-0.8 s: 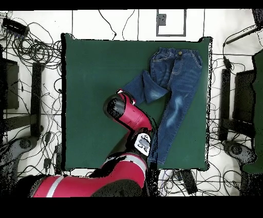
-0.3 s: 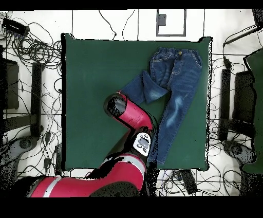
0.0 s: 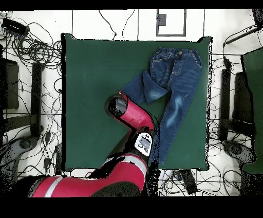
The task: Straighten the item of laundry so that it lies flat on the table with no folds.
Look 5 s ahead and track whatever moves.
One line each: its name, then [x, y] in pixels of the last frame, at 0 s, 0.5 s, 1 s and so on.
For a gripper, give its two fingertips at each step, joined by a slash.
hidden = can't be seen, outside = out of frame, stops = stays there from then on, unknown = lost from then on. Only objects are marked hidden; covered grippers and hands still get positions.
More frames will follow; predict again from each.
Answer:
gripper: [128, 99]/[128, 99] [129, 99]/[129, 99] [130, 95]/[131, 95] [129, 91]/[135, 95] [130, 90]/[136, 95] [133, 83]/[139, 88] [138, 78]/[144, 83] [133, 78]/[140, 83] [125, 80]/[131, 85] [122, 87]/[129, 92] [127, 92]/[134, 96]

